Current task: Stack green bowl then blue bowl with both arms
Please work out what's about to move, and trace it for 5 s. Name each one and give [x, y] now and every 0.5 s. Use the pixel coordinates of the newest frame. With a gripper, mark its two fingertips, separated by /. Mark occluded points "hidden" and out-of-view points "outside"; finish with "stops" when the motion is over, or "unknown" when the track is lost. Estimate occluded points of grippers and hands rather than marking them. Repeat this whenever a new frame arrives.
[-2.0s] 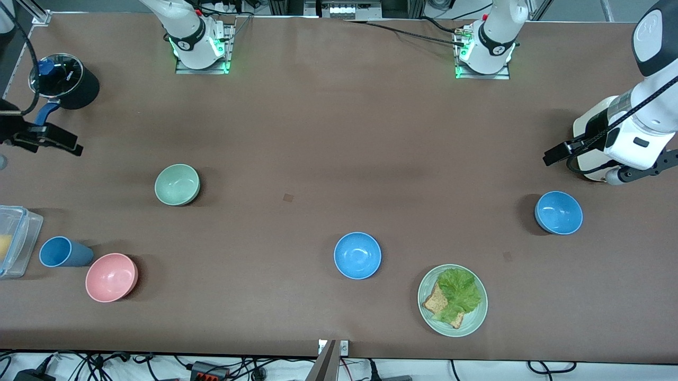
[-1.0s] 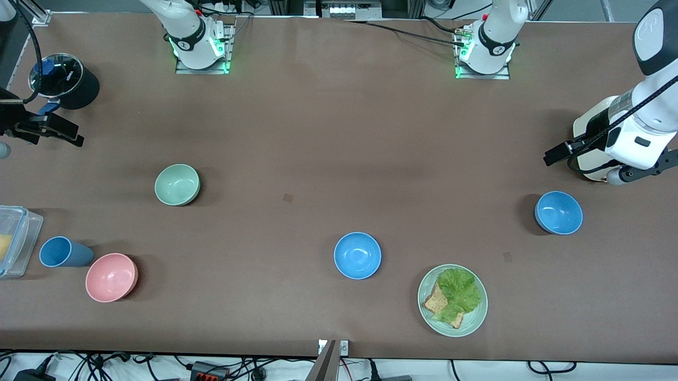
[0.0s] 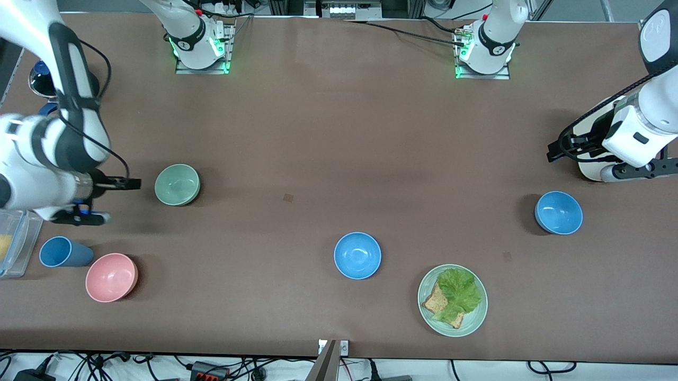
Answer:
green bowl: [177, 184] [177, 184] [177, 184] [186, 184] [243, 172] [301, 160] [331, 157] [338, 159] stops
robot's left gripper: [550, 158]/[588, 154] [551, 160]/[589, 156] [551, 160]/[589, 156] [551, 160]/[589, 156] [551, 160]/[589, 156] [557, 165]/[593, 160] [553, 177]/[588, 171] [560, 204]/[592, 199] [564, 210]/[598, 210] [577, 214]/[610, 217] [573, 211]/[604, 215]
robot's right gripper: [107, 180]/[138, 182] [132, 184]/[160, 186] [147, 183]/[166, 184] [165, 182]/[167, 182] [219, 180]/[221, 179] [284, 161]/[286, 160] [310, 161]/[312, 161] [316, 160]/[321, 160] [293, 172]/[319, 170] [199, 196]/[234, 198] [146, 196]/[183, 203]

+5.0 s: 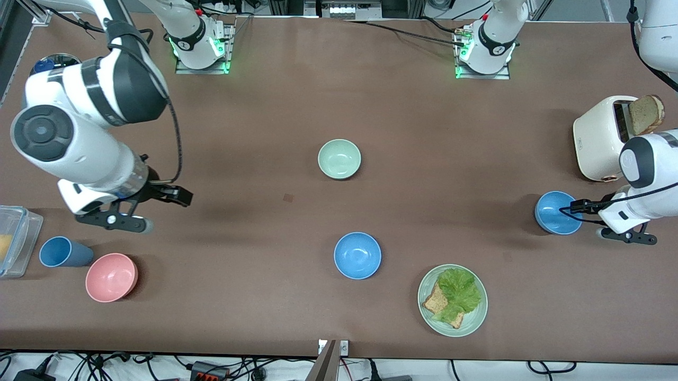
blue bowl: [558, 213] [558, 213] [558, 213] [556, 212] [551, 209] [546, 207] [520, 199] [491, 191] [437, 178] [379, 162] [356, 156]
robot's left gripper: [573, 211]/[604, 215] [572, 207]/[599, 211] [566, 208]/[590, 211] [567, 209]/[582, 212] [568, 210]/[574, 211] [563, 209]/[564, 209] [547, 208]/[549, 208] [518, 197]/[519, 198] [456, 179]/[457, 179] [387, 156]/[389, 156] [370, 152]/[371, 152]
robot's right gripper: [147, 196]/[184, 203] [82, 187]/[122, 194] [28, 170]/[69, 175] [30, 159]/[72, 163] [40, 153]/[80, 156] [45, 143]/[85, 146] stops

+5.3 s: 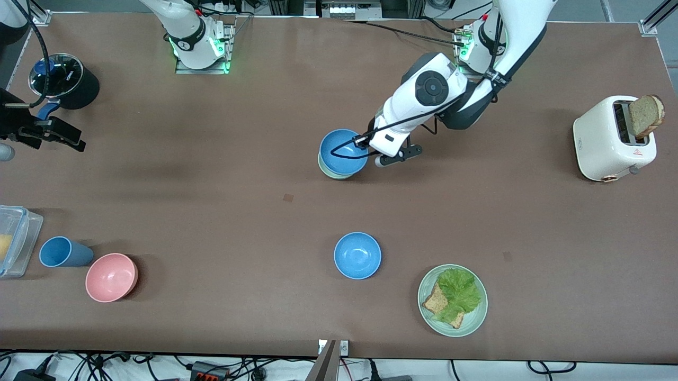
robot's left gripper: [362, 147]/[363, 146] [361, 147]/[362, 147] [363, 149]/[364, 149] [362, 150]/[364, 149] [358, 146]/[360, 146] [358, 149]/[360, 149] [356, 152]/[362, 150] [357, 156]/[365, 154] [367, 164]/[378, 160] [381, 177]/[401, 172] [404, 186]/[435, 188]

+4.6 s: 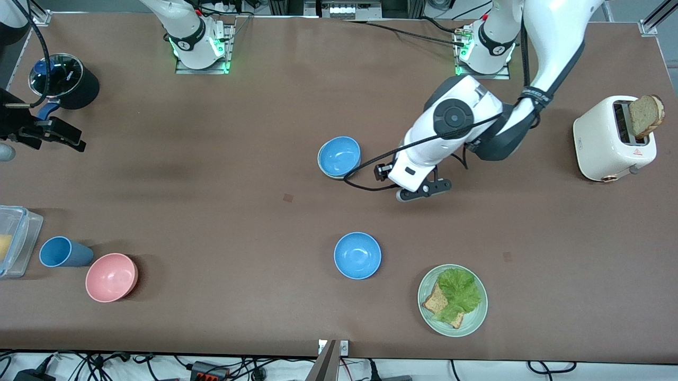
robot's left gripper: [383, 177]/[404, 173] [409, 188]/[441, 191] [438, 192]/[473, 196] [474, 198]/[510, 205] [501, 195]/[540, 204] [514, 190]/[552, 195] [533, 166]/[573, 168] [548, 159]/[588, 159] [550, 158]/[590, 159] [544, 157]/[584, 158] [542, 158]/[582, 160]

